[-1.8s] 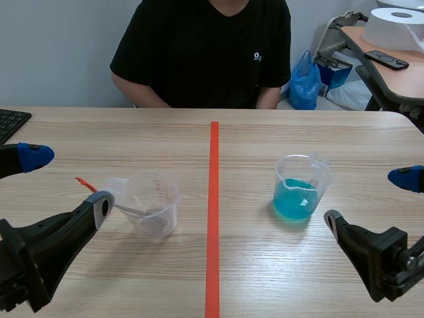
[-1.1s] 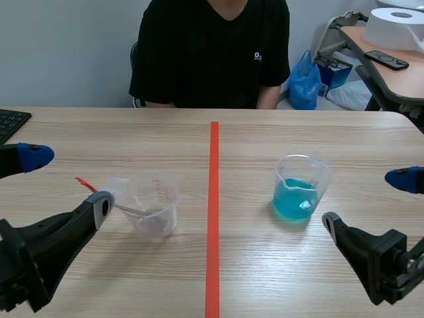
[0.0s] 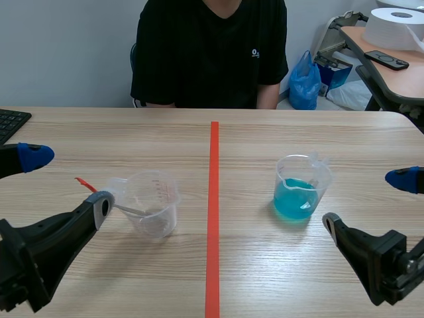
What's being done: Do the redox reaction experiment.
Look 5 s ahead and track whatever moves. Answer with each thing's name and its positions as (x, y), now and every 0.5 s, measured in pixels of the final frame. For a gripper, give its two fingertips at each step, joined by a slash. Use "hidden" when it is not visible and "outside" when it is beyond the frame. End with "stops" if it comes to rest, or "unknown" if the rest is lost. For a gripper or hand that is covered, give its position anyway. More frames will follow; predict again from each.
metal strip with red tab: (123, 206) (123, 206) (123, 206) (123, 206) (123, 206) (123, 206) (124, 206) (126, 205) (129, 204) (136, 195) (154, 164)
robot's left gripper: (46, 155)/(100, 191) (45, 155)/(100, 191) (43, 157)/(97, 193) (17, 217)/(58, 253) outside outside outside outside outside stops
robot's right gripper: (330, 220)/(387, 182) (330, 217)/(385, 176) (305, 216)/(357, 170) (275, 203)/(322, 150) (225, 213)/(269, 150) (167, 232)/(212, 154) (99, 249)/(149, 170) (80, 209)/(130, 150) (91, 187)/(127, 148) (105, 171)/(114, 161) (140, 128)/(142, 127)

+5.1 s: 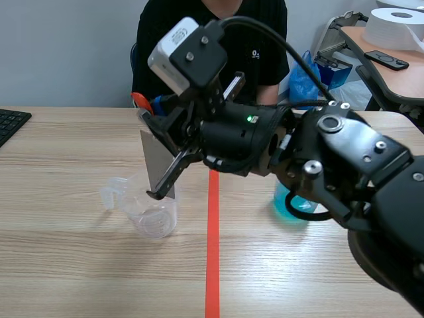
metal strip with red tab: (158, 156) (190, 95) (283, 67) (321, 83) (319, 90) (316, 96) stops
robot's left gripper: outside outside outside outside outside outside outside (75, 130)/(75, 130) (166, 124)/(166, 124) (167, 129)/(167, 129) (213, 131)/(213, 131)
robot's right gripper: (144, 114)/(145, 113) (170, 34)/(172, 32) outside (323, 19)/(324, 18) (336, 28)/(337, 27) (323, 38)/(324, 37) stops

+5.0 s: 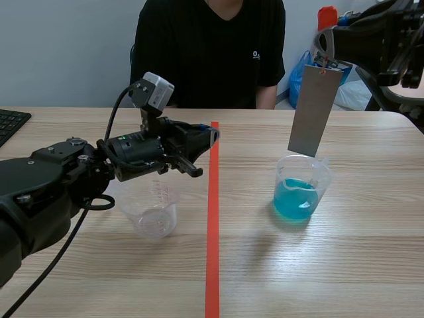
metal strip with red tab: (316, 97) (316, 97) (316, 97) (316, 97) (316, 97) (316, 97) (316, 97) (316, 102) (315, 113) (312, 127) (307, 146)
robot's left gripper: (213, 131)/(213, 131) (253, 139)/(253, 139) (266, 121)/(266, 121) (266, 121)/(266, 121) (266, 121)/(266, 121) (266, 121)/(266, 121) (260, 115)/(260, 115) (152, 117)/(152, 117) (14, 180)/(14, 180) outside outside
robot's right gripper: (321, 40)/(322, 39) (321, 40)/(322, 39) (321, 40)/(322, 39) (321, 40)/(322, 39) (321, 40)/(322, 39) (321, 40)/(322, 39) (321, 40)/(322, 39) (321, 40)/(322, 39) (319, 57)/(320, 56) (319, 67)/(320, 66) (309, 113)/(310, 112)

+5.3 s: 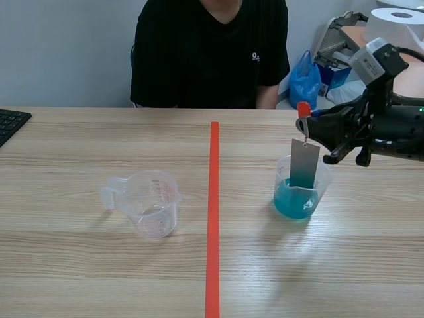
metal strip with red tab: (303, 162) (305, 161) (306, 160) (309, 151) (319, 118) (330, 97) (335, 91) stops
robot's left gripper: outside outside outside outside outside outside outside (13, 172)/(13, 172) (108, 123)/(108, 123) (215, 125)/(215, 125) (250, 135)/(250, 135)
robot's right gripper: (300, 124)/(301, 124) (300, 124)/(301, 124) (300, 124)/(301, 124) (311, 110)/(312, 109) (326, 61)/(326, 61) (341, 34)/(341, 33) (344, 28)/(345, 28) stops

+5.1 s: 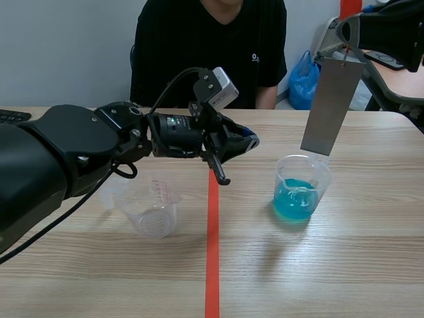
metal strip with red tab: (335, 93) (335, 93) (335, 93) (335, 93) (335, 93) (335, 93) (329, 96) (321, 109) (325, 108) (319, 114) (309, 142)
robot's left gripper: (255, 137)/(255, 137) (278, 139)/(278, 139) (280, 138)/(280, 138) (280, 138)/(280, 138) (276, 139)/(276, 139) (186, 121)/(186, 121) (51, 143)/(51, 143) outside outside outside outside
robot's right gripper: (344, 29)/(345, 29) (344, 29)/(345, 29) (344, 29)/(345, 29) (344, 29)/(345, 29) (344, 29)/(345, 29) (344, 29)/(345, 29) (338, 37)/(338, 36) (328, 51)/(329, 50) (333, 54)/(333, 53) (328, 57)/(329, 56) (315, 96)/(315, 95)

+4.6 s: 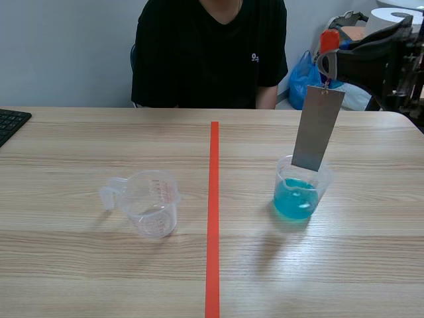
metal strip with red tab: (318, 116) (307, 149) (298, 170) (298, 170) (299, 171) (301, 169) (305, 145) (318, 111) (320, 89) stops
robot's right gripper: (324, 63)/(324, 62) (309, 110)/(310, 109) (293, 133)/(294, 132) (293, 133)/(294, 132) (293, 133)/(294, 133) (297, 132)/(297, 131) (304, 100)/(305, 99) (324, 58)/(324, 57) (330, 28)/(331, 27) stops

